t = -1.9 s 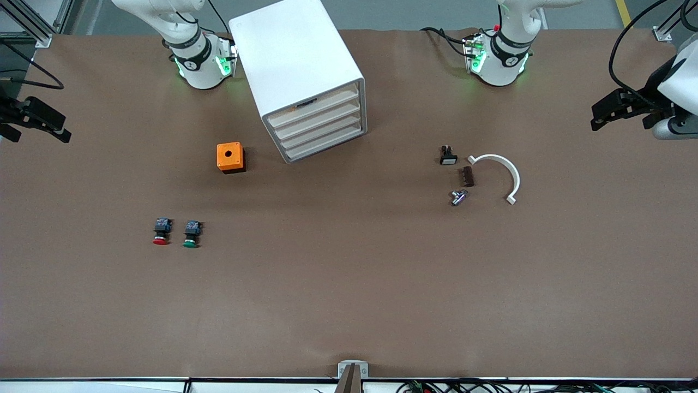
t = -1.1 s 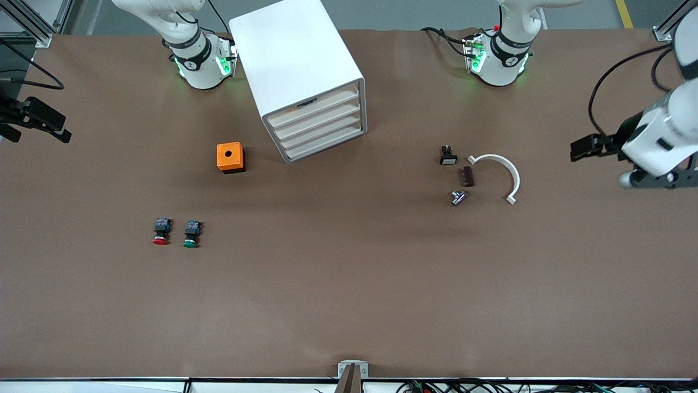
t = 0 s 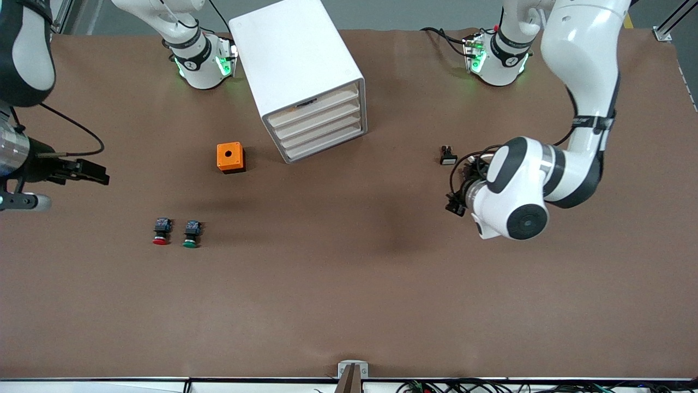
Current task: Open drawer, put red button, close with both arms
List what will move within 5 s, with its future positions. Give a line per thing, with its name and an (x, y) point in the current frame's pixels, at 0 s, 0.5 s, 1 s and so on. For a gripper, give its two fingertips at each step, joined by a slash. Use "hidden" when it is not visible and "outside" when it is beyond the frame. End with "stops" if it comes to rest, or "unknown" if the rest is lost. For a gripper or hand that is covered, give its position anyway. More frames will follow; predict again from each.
red push button: (162, 230) (162, 230) (162, 230) (162, 230) (162, 230) (162, 231) (161, 231) (159, 232) (162, 222) (169, 200) (177, 178)
white drawer: (303, 90) (303, 90) (303, 90) (303, 90) (303, 90) (306, 94) (316, 113) (326, 131) (331, 141) stops
robot's left gripper: (449, 194)/(465, 166) (401, 183)/(408, 154) (371, 172)/(370, 144) (352, 156)/(349, 130) (334, 136)/(329, 116) (328, 127)/(325, 114) (325, 120)/(324, 116) (345, 157)/(344, 153) (357, 178)/(355, 167) (380, 207)/(375, 179) (432, 230)/(431, 193)
robot's right gripper: (66, 181)/(106, 181) (93, 215)/(129, 215) (113, 234)/(145, 236) (132, 232)/(161, 234) (139, 224)/(167, 225) (142, 227)/(170, 229) (149, 227)/(168, 229) (154, 227)/(166, 228) (141, 228)/(154, 229) (120, 213)/(135, 214) (165, 168)/(181, 173)

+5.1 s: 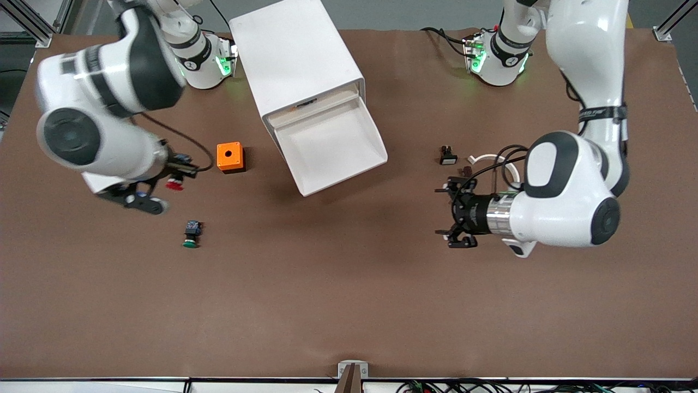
red push button: (178, 176) (272, 141) (312, 154) (326, 158) (334, 159) (335, 158) (335, 158) hidden hidden hidden hidden
white drawer: (329, 144) (329, 144) (329, 144) (329, 144) (329, 144) (329, 144) (329, 144) (324, 134) (314, 113) (305, 94) (303, 90)
robot's left gripper: (438, 230)/(438, 193) (470, 235)/(482, 200) (475, 227)/(497, 198) (466, 216)/(496, 194) (407, 220)/(439, 207) (397, 220)/(432, 215) (365, 225)/(397, 222) (339, 195)/(368, 192) (331, 162)/(359, 157) (317, 140)/(345, 135) (315, 135)/(342, 130)
robot's right gripper: (174, 163)/(191, 169) (274, 127)/(286, 138) (314, 142)/(323, 153) (331, 151)/(338, 163) (335, 150)/(342, 161) (325, 140)/(338, 160) (245, 124)/(272, 152) (127, 136)/(164, 150) (64, 163)/(102, 168) (59, 167)/(100, 170) (55, 165)/(99, 167)

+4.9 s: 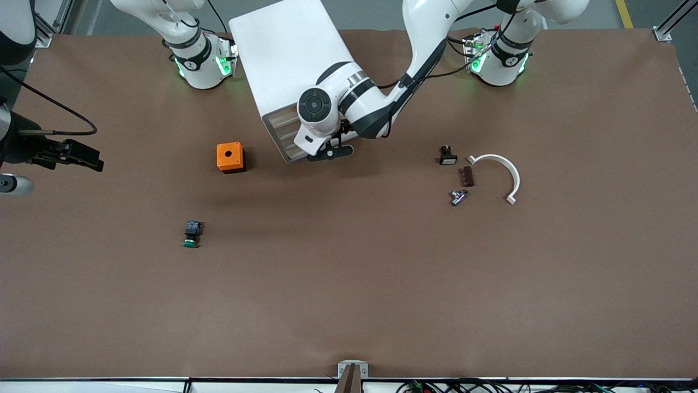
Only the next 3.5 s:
robot's left gripper: (315, 135)/(343, 130) (322, 154)/(351, 147) (417, 216)/(450, 202) (531, 194)/(572, 183) (582, 151)/(625, 144) (591, 136)/(635, 130) (598, 133)/(643, 128) (598, 133)/(644, 127)
robot's right gripper: (56, 165)/(100, 167) (53, 164)/(97, 166) (40, 160)/(85, 163) (29, 158)/(75, 161) (25, 154)/(71, 157) stops

